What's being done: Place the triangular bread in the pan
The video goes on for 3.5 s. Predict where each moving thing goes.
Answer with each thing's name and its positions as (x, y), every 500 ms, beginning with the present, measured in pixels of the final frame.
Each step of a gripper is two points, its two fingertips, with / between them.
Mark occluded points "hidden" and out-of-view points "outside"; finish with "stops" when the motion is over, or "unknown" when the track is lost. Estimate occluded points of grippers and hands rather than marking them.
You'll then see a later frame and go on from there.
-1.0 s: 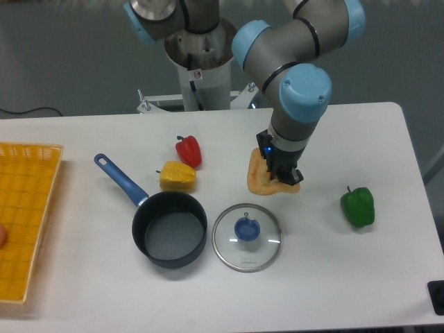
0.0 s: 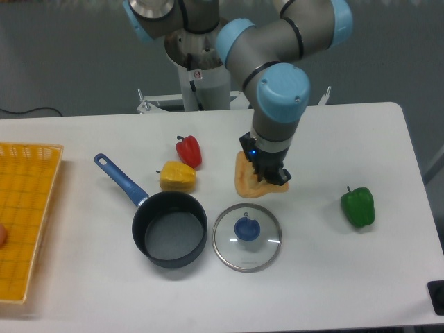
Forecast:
triangular bread: (258, 179) (219, 194) (189, 210) (177, 221) (173, 226) (171, 229) (172, 239) (172, 242)
gripper: (263, 178)/(260, 174) (225, 187)/(221, 183) (191, 209)/(187, 206) (183, 216)/(178, 213) (178, 223)/(173, 220) (178, 226)/(168, 219) (179, 229)/(165, 218) (182, 229)/(162, 216)

